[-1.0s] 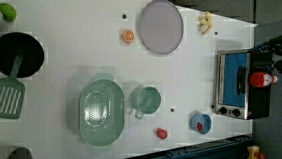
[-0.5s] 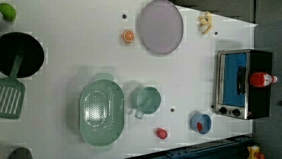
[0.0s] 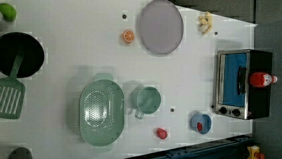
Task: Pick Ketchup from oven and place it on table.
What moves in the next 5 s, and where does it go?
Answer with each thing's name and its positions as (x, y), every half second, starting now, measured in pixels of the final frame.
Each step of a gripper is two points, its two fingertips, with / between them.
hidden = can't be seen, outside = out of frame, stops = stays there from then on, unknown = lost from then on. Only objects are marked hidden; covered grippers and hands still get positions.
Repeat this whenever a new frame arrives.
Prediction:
red ketchup bottle: (262, 79) (262, 79) (262, 79) (262, 81) (266, 78) (280, 71) (280, 57) (240, 62) (203, 81) (187, 82) (180, 81)
black robot gripper: outside (275, 75)/(281, 90) (277, 74)/(279, 88) (270, 71)/(269, 91) (267, 71)/(267, 87) (278, 66)/(279, 81) outside (228, 57)/(238, 66) (193, 78)/(207, 88) (189, 74)/(200, 88) (204, 68)/(217, 84)

